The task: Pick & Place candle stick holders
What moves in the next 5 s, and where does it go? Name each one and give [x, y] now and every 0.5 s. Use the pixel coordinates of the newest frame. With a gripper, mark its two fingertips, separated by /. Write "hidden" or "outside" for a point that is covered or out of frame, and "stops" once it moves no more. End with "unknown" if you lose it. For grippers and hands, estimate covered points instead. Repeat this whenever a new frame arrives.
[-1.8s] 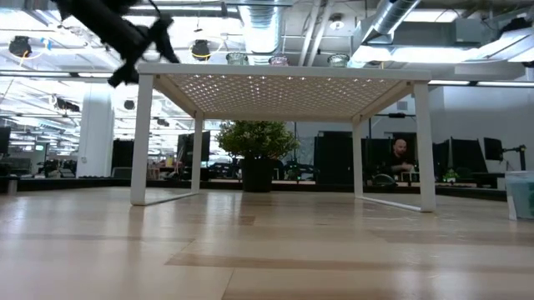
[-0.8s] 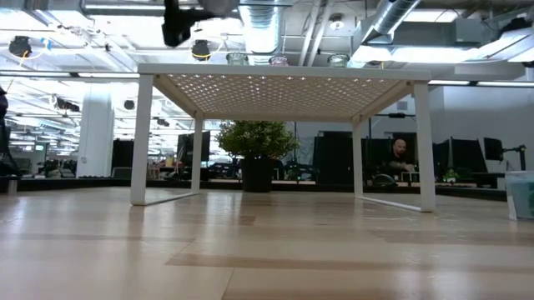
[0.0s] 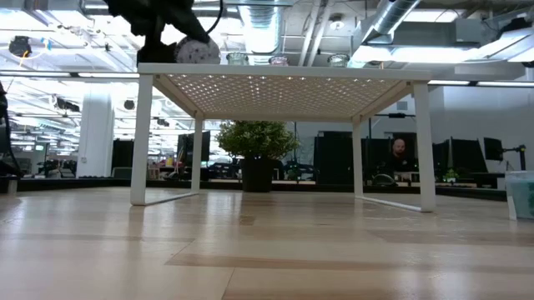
speckled white candle tin: [197, 56] [200, 67] [197, 72] [197, 72] [199, 72] [211, 74] [229, 76] hidden hidden hidden hidden
robot's left gripper: [200, 70]/[208, 40] [203, 83]/[212, 55] [204, 82]/[213, 55] [188, 44]/[194, 6] [173, 59]/[173, 58] [196, 74]/[196, 74] [204, 56]/[204, 56] [212, 75]/[212, 75] [239, 69]/[239, 69] [250, 64]/[250, 64] [239, 71]/[240, 71]

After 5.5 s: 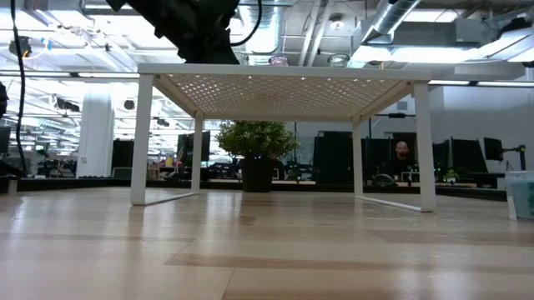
robot's left gripper: [248, 80]/[248, 80] [254, 72]/[254, 72] [220, 25]/[221, 22] outside [128, 59]/[129, 36] [42, 106]/[28, 78] outside outside outside outside outside
robot's right gripper: outside/[389, 2] outside/[389, 2] outside/[414, 5] [461, 9]/[467, 35] [482, 61]/[492, 84] [476, 63]/[484, 86] [464, 61]/[473, 85] [453, 59]/[462, 84] [450, 60]/[459, 84] stops

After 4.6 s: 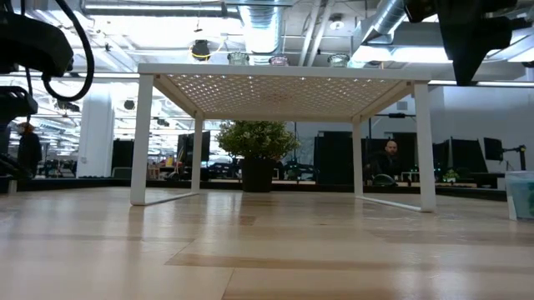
purple patterned candle tin: hidden hidden hidden hidden hidden [38, 58] hidden [200, 52] [202, 58] [205, 64] [205, 68]
robot's left gripper: outside outside outside outside outside [35, 81]/[22, 17] outside [201, 65]/[217, 32] [202, 81]/[220, 51] [209, 82]/[225, 55] [188, 64]/[197, 36]
robot's right gripper: [449, 61]/[458, 85] [447, 62]/[457, 85] [449, 63]/[456, 85] [450, 62]/[457, 85] [449, 63]/[456, 86] [453, 65]/[459, 86] [458, 64]/[461, 86] [462, 61]/[462, 85] [466, 61]/[466, 84] [464, 61]/[464, 84] [461, 63]/[463, 85]

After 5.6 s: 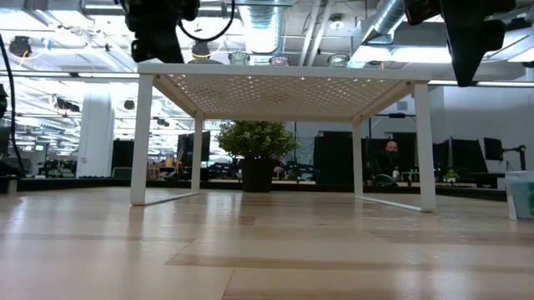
purple patterned candle tin: [204, 73] [216, 75] stops
robot's left gripper: [184, 69]/[184, 69] [192, 63]/[193, 63] outside outside outside outside outside outside outside outside [94, 178]/outside
robot's right gripper: [457, 62]/[460, 85] [458, 62]/[461, 85] [443, 60]/[449, 85] [428, 49]/[437, 79] [436, 46]/[439, 78] [425, 28]/[432, 68] [426, 29]/[431, 68] [431, 26]/[435, 67] [432, 25]/[435, 67] [433, 25]/[435, 67] [438, 22]/[439, 66]

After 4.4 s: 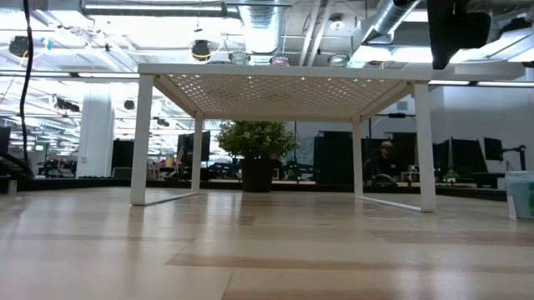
blue floral candle tin: hidden [40, 196] [187, 200] [187, 200] [187, 200] [187, 200] [187, 200] [188, 198] [192, 200] stops
white perforated metal shelf: [283, 133] [283, 133] [283, 133] [277, 134] [271, 134] stops
robot's left gripper: outside [50, 187]/outside [186, 160]/[138, 156] [72, 9]/outside outside outside outside outside outside outside outside
robot's right gripper: [433, 25]/[435, 67] [434, 24]/[437, 66] [421, 15]/[421, 60] outside/[332, 47] outside/[315, 36] [181, 62]/[223, 98] [124, 32]/[195, 83] [118, 124]/[190, 142] [128, 176]/[197, 173] [145, 204]/[203, 192] [151, 201]/[200, 194]

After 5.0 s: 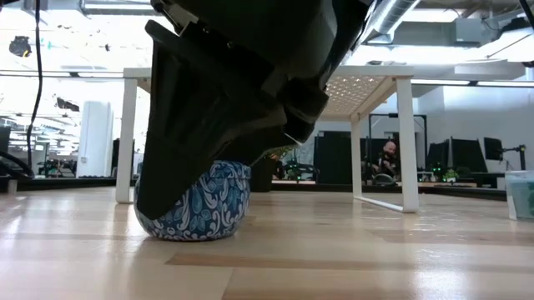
blue floral candle tin: [192, 200] [235, 2] [331, 16] [345, 49] [342, 64] [342, 70] stops
robot's right gripper: [151, 201]/[200, 194] outside/[224, 16] [319, 14]/[333, 33] [331, 59]/[347, 68] [317, 70]/[335, 79] [321, 77]/[339, 84] [333, 63]/[350, 74] [446, 14]/[458, 36] [531, 143]/outside outside outside

